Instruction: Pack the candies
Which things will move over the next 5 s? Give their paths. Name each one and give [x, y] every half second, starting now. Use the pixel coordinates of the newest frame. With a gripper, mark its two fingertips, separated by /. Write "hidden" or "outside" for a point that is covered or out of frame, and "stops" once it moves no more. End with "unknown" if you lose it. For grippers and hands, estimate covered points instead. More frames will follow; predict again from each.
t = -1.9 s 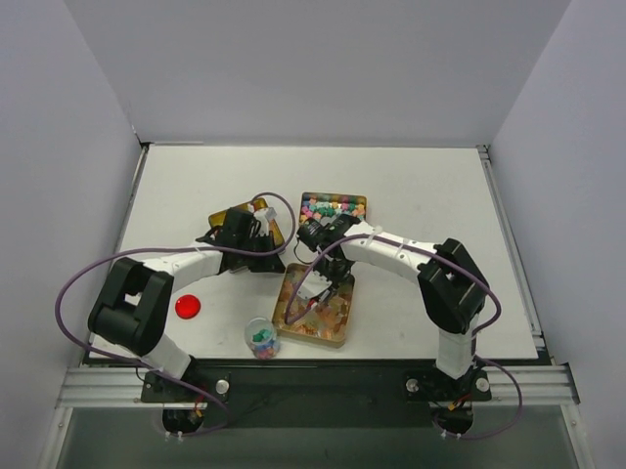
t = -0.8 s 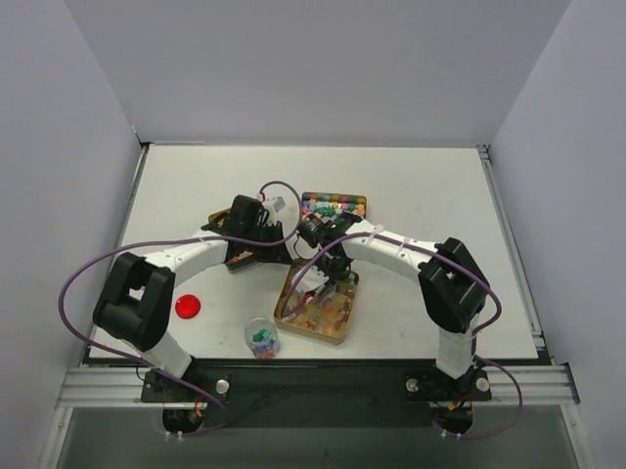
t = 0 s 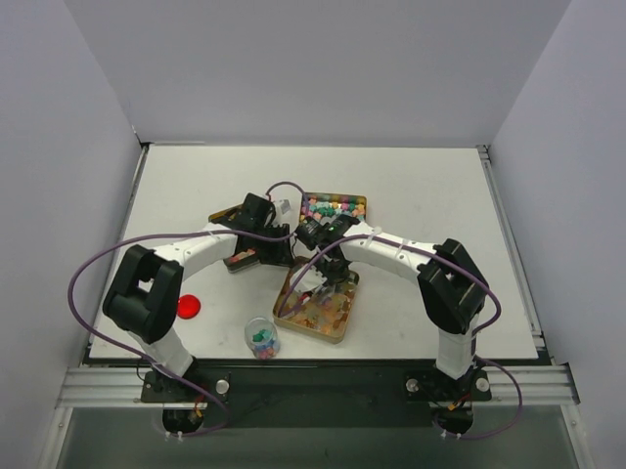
gold tin of pale gummies: [316, 300] [317, 299] [321, 293] [319, 293] [316, 291] [318, 287] [325, 280] [322, 282] [324, 277] [330, 265] [333, 264]
metal scoop: [321, 292] [324, 293] [324, 284] [322, 283] [320, 282] [318, 282] [317, 283] [315, 286] [315, 283] [319, 275] [323, 264]
robot's left gripper: [287, 265]/[294, 265] [297, 262]/[299, 262] [295, 259]/[297, 259] [294, 259]/[296, 258] [289, 256]/[292, 255] [289, 255]/[291, 255] [290, 255]/[292, 254] [291, 253]/[293, 252] [292, 250]/[294, 249] [294, 239]/[296, 239] [290, 238]/[309, 233]
robot's right gripper: [341, 262]/[338, 259] [343, 264]/[338, 261] [342, 259]/[338, 256] [338, 264]/[334, 260] [339, 264]/[335, 260] [334, 262]/[331, 258] [337, 261]/[333, 257] [333, 271]/[329, 267] [338, 277]/[335, 272] [349, 269]/[347, 264] [354, 261]/[352, 256]

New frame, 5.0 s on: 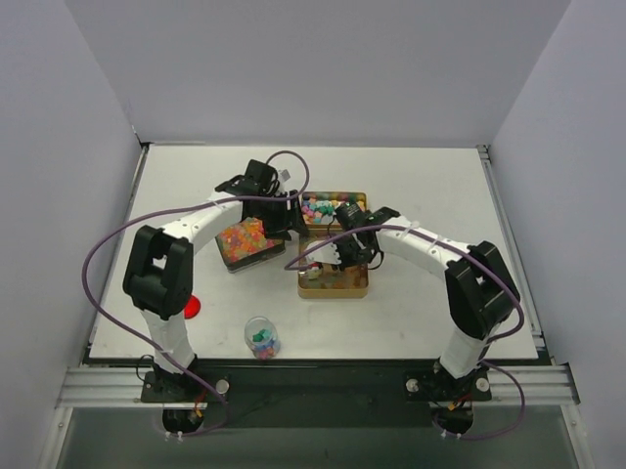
metal scoop: [324, 267] [319, 235] [284, 295] [274, 313] [270, 317] [267, 317] [266, 319] [308, 268] [369, 195] [383, 193] [383, 193]
robot's left gripper: [291, 239]/[309, 234] [257, 194]/[278, 191] [188, 240]/[209, 227] [186, 246]/[206, 233] [181, 249]/[200, 235] [177, 250]/[197, 236] [178, 251]/[197, 237] [195, 248]/[214, 239] [245, 273]/[259, 291] [252, 298]/[256, 321] [260, 310]/[260, 319]
robot's right gripper: [353, 262]/[352, 257] [351, 236]/[349, 231] [322, 276]/[318, 271] [311, 285]/[307, 280] [312, 277]/[307, 273] [309, 276]/[304, 272] [306, 274]/[300, 270] [311, 263]/[306, 259] [410, 212]/[412, 206] stops

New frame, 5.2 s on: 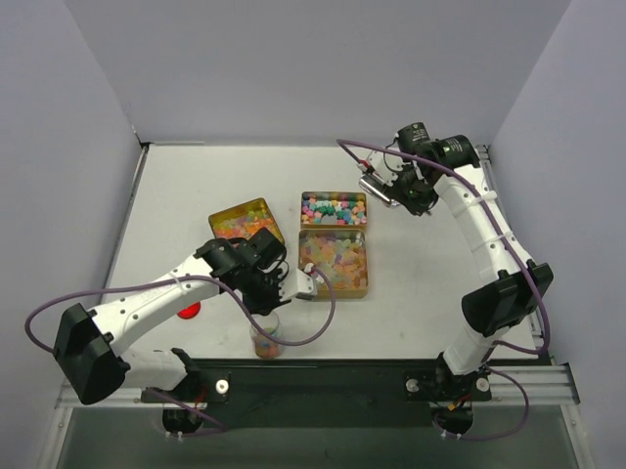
gold tin of pale gummies: [333, 264] [333, 264] [333, 264] [333, 264] [333, 264] [333, 264] [333, 264] [333, 264] [333, 264] [339, 264] [359, 267]
tin of orange and pink candies: [246, 234] [246, 234] [246, 234] [246, 234] [246, 234] [246, 234] [246, 234] [249, 234] [257, 232] [273, 237] [296, 243]
narrow tin of multicolored candies: [334, 210] [334, 210] [334, 210] [334, 210] [334, 210] [334, 210] [334, 210] [334, 210] [334, 210] [342, 211] [361, 210]
clear candy jar: [266, 336] [303, 326] [309, 325] stops
metal scoop: [383, 193] [385, 198] [389, 198] [382, 191] [353, 192] [341, 192] [353, 190] [354, 186] [357, 188] [360, 192] [357, 203]
robot's left gripper: [268, 313]/[268, 314] [306, 306]/[306, 306] [317, 288]/[318, 309] [285, 180]/[285, 180] [318, 184]/[318, 184] [322, 190]/[322, 190] [256, 159]/[273, 158] [207, 224]/[222, 222] [219, 240]/[227, 240] [244, 241]/[244, 241] [267, 237]/[267, 237]
robot's right gripper: [413, 213]/[416, 208] [416, 218]/[419, 213] [424, 218]/[427, 213] [411, 214]/[413, 209] [366, 213]/[368, 207] [356, 202]/[357, 196] [386, 199]/[388, 194] [378, 197]/[380, 192] [380, 196]/[383, 191] [383, 202]/[385, 197] [385, 209]/[386, 204]

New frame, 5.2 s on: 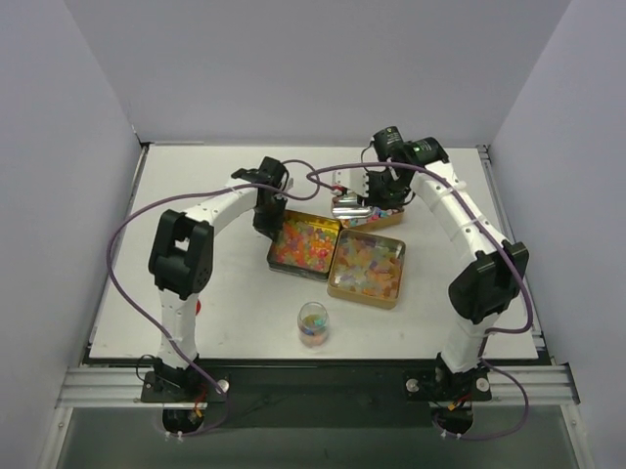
metal scoop: [355, 207] [339, 215] [330, 225] [319, 232] [317, 233] [320, 233] [326, 233] [319, 242] [304, 246] stops
robot's left gripper: [276, 240]/[277, 240] [236, 232]/[252, 227] [249, 258]/[249, 258] [258, 271]/[258, 271] [273, 271]/[273, 271] stops
robot's right gripper: [382, 209]/[382, 204] [362, 197]/[359, 193] [351, 194]/[347, 190] [344, 204]/[340, 200] [346, 212]/[343, 208] [346, 215]/[343, 211] [353, 210]/[350, 206] [343, 221]/[340, 218] [332, 228]/[329, 225] [325, 237]/[322, 234] [325, 245]/[323, 241]

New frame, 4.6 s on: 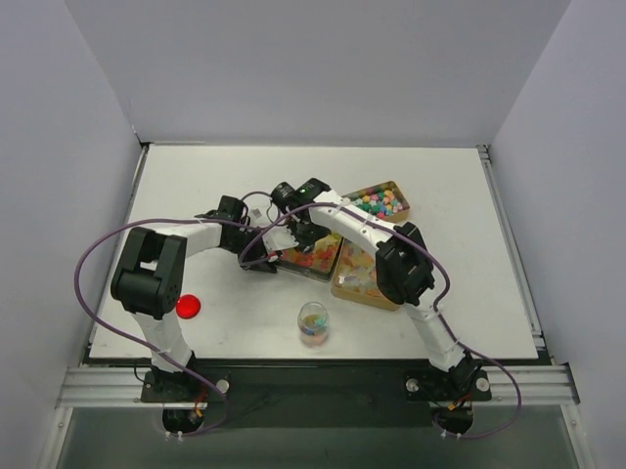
gold tin of pale gummies: [371, 270] [371, 270] [371, 270] [373, 270] [379, 274] stops
metal scoop: [303, 247] [308, 247] [309, 247] [307, 244] [313, 237] [320, 249] [330, 265] [338, 290] [329, 299] [323, 287] [316, 268]
robot's left gripper: [276, 270]/[276, 270] [276, 270]/[276, 270] [276, 270]/[276, 270] [270, 266]/[270, 266] [269, 255]/[269, 255] [258, 248]/[258, 248] [246, 236]/[246, 236] [243, 241]/[243, 241] [237, 238]/[237, 238] [228, 238]/[236, 235] [234, 237]/[239, 234]
robot's right gripper: [322, 238]/[320, 234] [325, 246]/[323, 242] [325, 249]/[323, 245] [328, 254]/[327, 250] [337, 247]/[336, 243] [348, 225]/[348, 221] [361, 258]/[360, 252] [373, 279]/[370, 274] [370, 276]/[366, 271] [368, 269]/[364, 264] [365, 264]/[361, 259]

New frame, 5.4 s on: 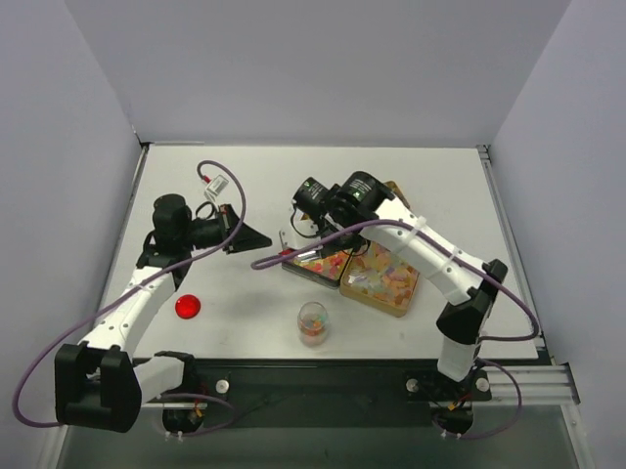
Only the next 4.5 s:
metal scoop: [311, 253] [324, 247] [352, 238] [350, 234] [348, 232] [340, 232] [328, 241] [313, 246] [315, 248] [318, 249]
robot's left gripper: [271, 241]/[271, 241] [278, 244]/[278, 244] [254, 218]/[254, 218] [268, 262]/[268, 262] [274, 275]/[274, 275] [281, 266]/[281, 266] [284, 261]/[284, 261] [285, 261]/[285, 261] [285, 261]/[285, 261] [276, 255]/[276, 255]
robot's right gripper: [353, 241]/[352, 235] [321, 239]/[321, 233] [369, 236]/[370, 231] [364, 232]/[365, 228] [360, 228]/[360, 223] [354, 231]/[354, 226] [348, 234]/[347, 230] [334, 240]/[332, 236] [336, 248]/[334, 244] [335, 254]/[333, 250]

